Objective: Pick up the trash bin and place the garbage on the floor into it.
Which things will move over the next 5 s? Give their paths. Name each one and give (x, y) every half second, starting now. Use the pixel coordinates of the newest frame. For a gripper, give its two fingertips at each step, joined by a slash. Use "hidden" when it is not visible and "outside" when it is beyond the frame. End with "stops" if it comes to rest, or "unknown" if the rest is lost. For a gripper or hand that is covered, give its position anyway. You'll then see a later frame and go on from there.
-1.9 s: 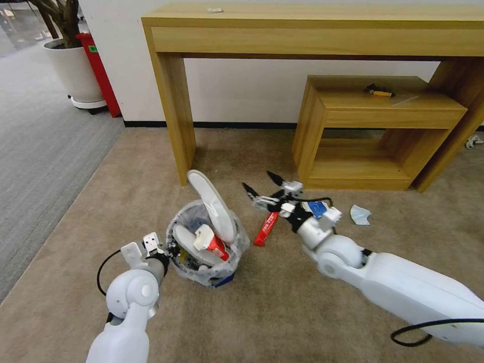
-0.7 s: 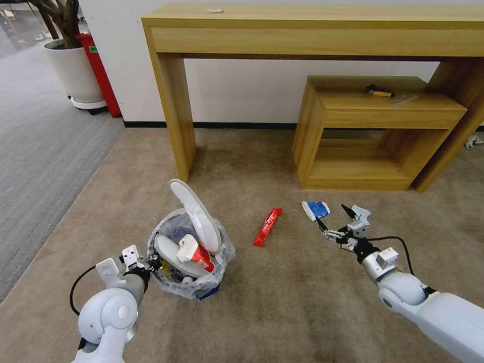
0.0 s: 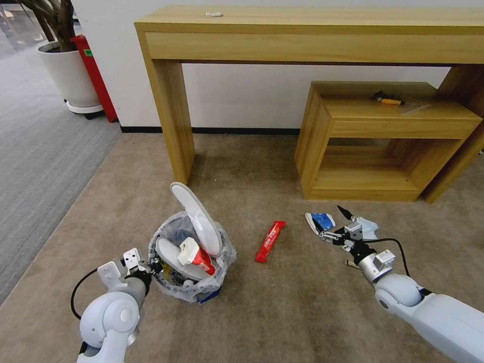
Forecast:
robot's right gripper: (338, 207)/(313, 220) (332, 218)/(307, 225) (320, 240)/(298, 242) (303, 250)/(283, 248) (278, 254)/(262, 253) (282, 258)/(266, 256) (276, 257)/(259, 255) (274, 257)/(258, 255) (268, 253)/(257, 251) (264, 254)/(261, 253) (265, 252)/(265, 252)

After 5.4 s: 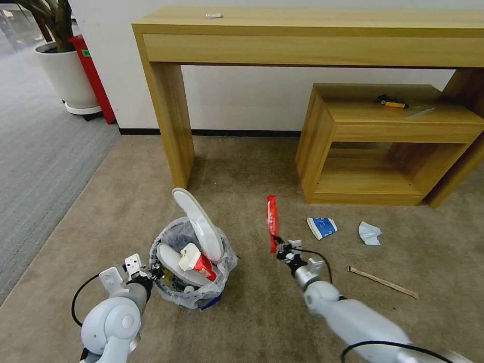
trash bin with plastic liner: (193, 264) (194, 265) (204, 260) (216, 254) (219, 251) (219, 249) (219, 247) (217, 246) (217, 248) (212, 253) (203, 260)
red wrapper: (273, 224) (272, 196) (268, 178) (251, 179) (237, 195) (229, 215) (222, 231) (220, 231) (220, 233) (215, 239) (205, 245)
robot's left gripper: (161, 264)/(161, 264) (163, 264)/(163, 264) (175, 256)/(175, 256) (186, 249)/(186, 249) (189, 245)/(190, 245) (190, 240)/(190, 240) (191, 237)/(191, 237) (190, 238)/(190, 238) (191, 241)/(191, 241) (186, 244)/(186, 244) (169, 256)/(170, 256)
robot's right gripper: (275, 235)/(275, 235) (276, 211)/(276, 211) (275, 196)/(275, 196) (259, 201)/(259, 201) (228, 214)/(228, 214) (220, 234)/(220, 234) (229, 243)/(229, 243) (230, 238)/(218, 249) (249, 203)/(226, 216) (325, 180)/(298, 189) (353, 200)/(325, 208)

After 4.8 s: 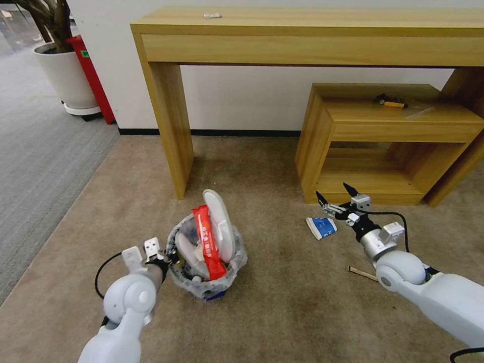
trash bin with plastic liner: (206, 257) (198, 264) (202, 260) (204, 257) (203, 258) (204, 258) (207, 257) (209, 255) (209, 254) (210, 253) (210, 260)
red wrapper: (208, 243) (200, 249) (204, 245) (207, 243) (206, 244) (206, 245) (209, 243) (211, 241) (210, 241) (211, 240) (212, 246)
wooden stick: (383, 282) (383, 282) (383, 282) (383, 282) (378, 285) (363, 289) (357, 292) (351, 294) stops
flattened blue paper cup: (321, 228) (321, 228) (321, 228) (321, 228) (317, 229) (304, 233) (299, 234) (293, 236) stops
robot's right gripper: (345, 186)/(318, 194) (366, 219)/(338, 226) (384, 240)/(355, 247) (395, 246)/(364, 253) (390, 248)/(360, 256) (388, 250)/(359, 258) (388, 253)/(359, 263) (387, 281)/(363, 298) (382, 288)/(365, 310) (374, 288)/(355, 307) (368, 290)/(349, 307)

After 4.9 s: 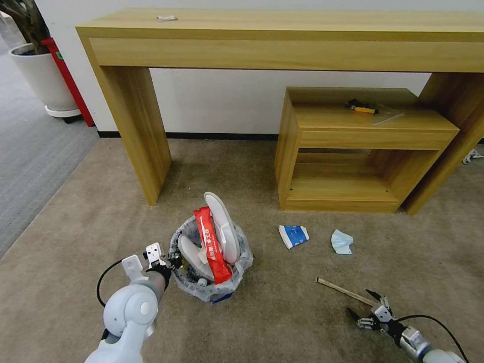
trash bin with plastic liner: (210, 259) (208, 264) (206, 264) (206, 262) (208, 262) (208, 262) (208, 263) (218, 252) (232, 244) (233, 241) (228, 233)
red wrapper: (213, 245) (209, 249) (208, 250) (208, 248) (210, 247) (210, 248) (211, 249) (219, 239) (233, 231) (232, 226) (228, 219)
wooden stick: (351, 294) (351, 294) (351, 294) (351, 294) (354, 292) (350, 287) (335, 261) (324, 223) (315, 198) (282, 194) (262, 191)
robot's left gripper: (180, 253)/(180, 253) (177, 256)/(177, 256) (176, 256)/(176, 256) (175, 255)/(176, 255) (177, 254)/(177, 254) (178, 255)/(178, 255) (177, 257)/(177, 257) (185, 245)/(186, 245) (206, 237)/(206, 236) (207, 234)/(208, 234) (199, 225)/(199, 225)
robot's right gripper: (368, 291)/(349, 308) (363, 289)/(344, 305) (362, 286)/(342, 301) (358, 287)/(343, 297) (355, 290)/(350, 293) (350, 287)/(350, 287) (332, 260)/(332, 260) (316, 213)/(316, 213) (312, 196)/(312, 196) (282, 188)/(282, 188) (260, 191)/(260, 191)

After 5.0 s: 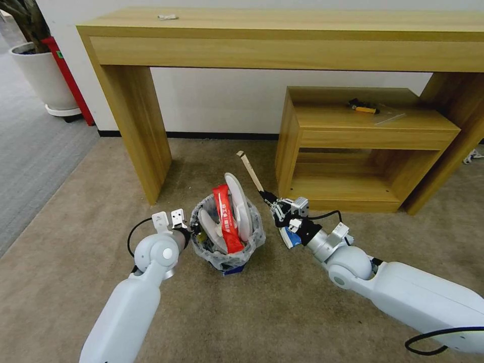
trash bin with plastic liner: (228, 233) (225, 225) (225, 225) (229, 227) (235, 230) (242, 233) (242, 236) (241, 239) (240, 242) (237, 243) (227, 241)
red wrapper: (228, 219) (225, 210) (226, 210) (231, 215) (231, 219) (228, 225) (228, 228) (227, 231) (226, 233) (222, 234) (214, 233)
wooden stick: (262, 191) (251, 190) (232, 196) (241, 216) (240, 218) (237, 221) (234, 227) (231, 232) (228, 236) (225, 237) (216, 235)
robot's left gripper: (199, 225)/(199, 225) (196, 217)/(196, 217) (198, 216)/(198, 216) (202, 215)/(203, 215) (209, 218)/(209, 218) (216, 222)/(216, 222) (213, 227)/(213, 227) (211, 232)/(211, 232) (211, 235)/(211, 235) (208, 235)/(208, 235) (199, 234)/(199, 234)
robot's right gripper: (260, 191)/(260, 191) (248, 188)/(248, 189) (231, 197)/(231, 197) (242, 215)/(242, 215) (243, 214)/(236, 219) (250, 210)/(231, 223) (252, 206)/(229, 221) (253, 183)/(228, 196) (262, 167)/(235, 178) (331, 171)/(303, 181) (363, 193)/(334, 203)

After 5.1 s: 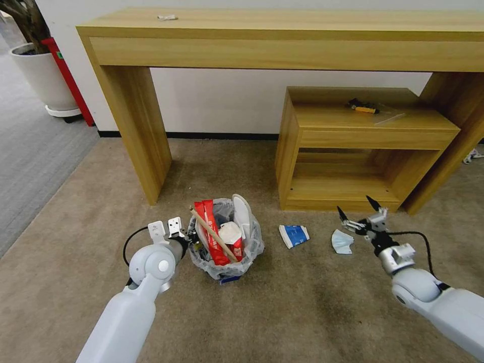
trash bin with plastic liner: (225, 240) (225, 241) (226, 241) (228, 240) (232, 242) (233, 240) stops
red wrapper: (212, 232) (211, 233) (213, 233) (214, 232) (217, 234) (219, 232) (221, 230) (223, 228) (217, 229) (219, 230) (221, 231)
wooden stick: (214, 235) (213, 236) (215, 236) (217, 235) (219, 237) (221, 235) stops
robot's left gripper: (197, 233)/(197, 233) (196, 233)/(196, 233) (196, 233)/(196, 233) (198, 233)/(198, 233) (203, 235)/(203, 235) (203, 233)/(203, 233) stops
robot's right gripper: (368, 197)/(338, 208) (371, 204)/(343, 214) (359, 202)/(331, 214) (354, 218)/(329, 232) (337, 238)/(315, 252) (321, 241)/(300, 252) (317, 246)/(297, 257) (302, 247)/(282, 258) (289, 249)/(270, 260) (308, 248)/(288, 259) (310, 248)/(290, 260)

